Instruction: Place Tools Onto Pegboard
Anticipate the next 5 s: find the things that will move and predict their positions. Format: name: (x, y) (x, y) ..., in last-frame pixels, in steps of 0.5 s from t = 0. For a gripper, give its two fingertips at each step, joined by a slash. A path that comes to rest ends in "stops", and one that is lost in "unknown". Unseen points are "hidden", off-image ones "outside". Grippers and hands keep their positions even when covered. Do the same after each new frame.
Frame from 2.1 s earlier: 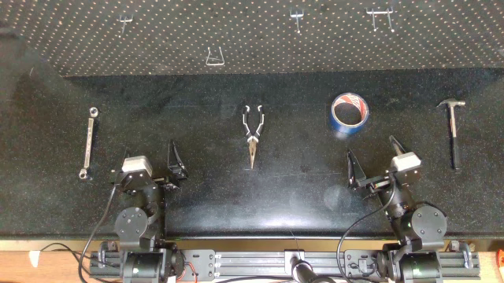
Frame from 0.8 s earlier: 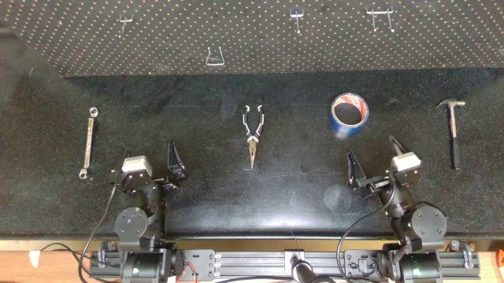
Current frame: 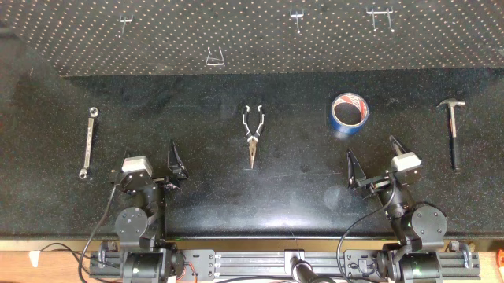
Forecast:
silver ring wrench: (89, 143) (89, 143) (89, 143) (89, 143) (89, 143) (89, 143) (89, 143) (88, 143) (47, 110) (101, 98) (125, 84)
left gripper: (128, 149)/(172, 139) (107, 149)/(150, 141) (87, 150)/(127, 143) (69, 150)/(106, 145) (57, 152)/(91, 149) (69, 143)/(103, 142) (78, 142)/(105, 143) (85, 142)/(92, 143) (49, 116)/(57, 117) (104, 108)/(111, 108) (125, 95)/(132, 95)

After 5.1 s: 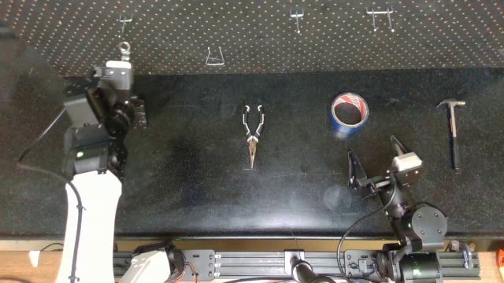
silver ring wrench: (128, 81) (126, 76) (125, 73) (127, 68) (136, 53) (138, 48) stops
left gripper: (128, 92)/(135, 92) (126, 87)/(133, 87) (126, 84)/(133, 84) (127, 78)/(134, 78) (120, 73)/(147, 72) (113, 93)/(150, 85) (180, 133)/(217, 126) (229, 123)/(261, 119) (238, 122)/(273, 120) stops

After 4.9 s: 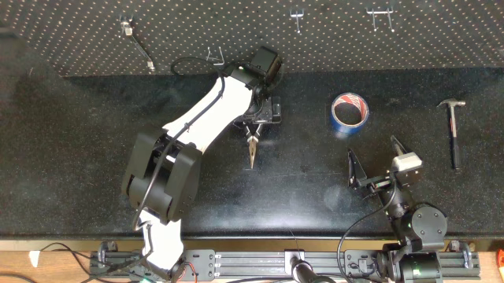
black and white needle-nose pliers: (253, 134) (253, 134) (253, 134) (253, 134) (253, 134) (254, 134) (243, 129) (216, 116) (203, 79) (196, 45) (201, 44)
left gripper: (239, 119)/(275, 118) (239, 118)/(275, 118) (239, 118)/(276, 117) (240, 119)/(273, 118) (243, 119)/(266, 119) (243, 119)/(265, 119) (232, 115)/(253, 113) (203, 104)/(223, 100) (188, 67)/(209, 62) (180, 31)/(203, 26) (186, 29)/(208, 24)

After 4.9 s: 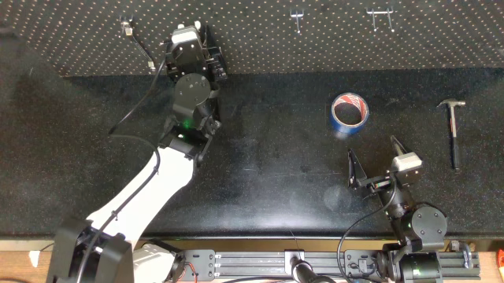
black and white needle-nose pliers: (200, 45) (204, 42) (210, 48) (214, 53) (212, 56) stops
left gripper: (184, 30)/(207, 24) (191, 28)/(213, 23) (198, 34)/(221, 31) (188, 50)/(216, 46) (152, 77)/(190, 73) (129, 116)/(174, 108) (129, 143)/(172, 134) (132, 148)/(175, 139) stops
right gripper: (349, 149)/(391, 135) (349, 149)/(391, 135) (349, 149)/(391, 135) (349, 149)/(391, 135) (349, 149)/(391, 135) (349, 149)/(391, 135) (349, 149)/(391, 135) (349, 149)/(391, 135) (349, 149)/(391, 135) (351, 130)/(395, 117) (333, 118)/(372, 114)

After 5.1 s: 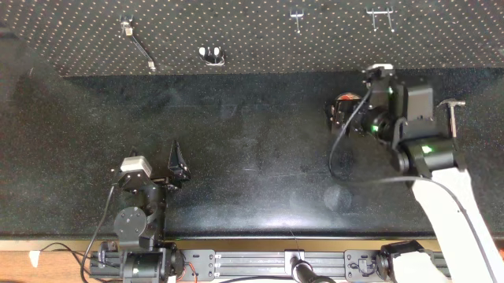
blue tape roll: (349, 113) (349, 113) (348, 116) (338, 99) (323, 67) (307, 35) (302, 28) (300, 28) (298, 29) stops
right gripper: (328, 116)/(366, 115) (321, 118)/(356, 115) (326, 124)/(345, 121) (320, 108)/(328, 106) (303, 78)/(311, 76) (285, 48)/(293, 46) (280, 42)/(288, 39) (280, 44)/(290, 41) (292, 60)/(311, 55) (303, 75)/(332, 69) (323, 93)/(359, 86)

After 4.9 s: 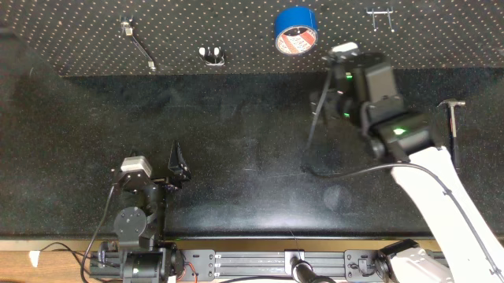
claw hammer with black handle: (453, 131) (453, 131) (453, 131) (453, 131) (453, 131) (453, 132) (449, 120) (428, 54) (392, 38) (379, 38) (378, 38)
right gripper: (313, 88)/(349, 80) (365, 114)/(400, 108) (417, 140)/(451, 137) (438, 152)/(472, 148) (438, 153)/(472, 148) (441, 153)/(469, 148) (448, 142)/(455, 140) (421, 91)/(429, 91) (386, 73)/(394, 73) (364, 75)/(394, 75) (355, 102)/(391, 102)

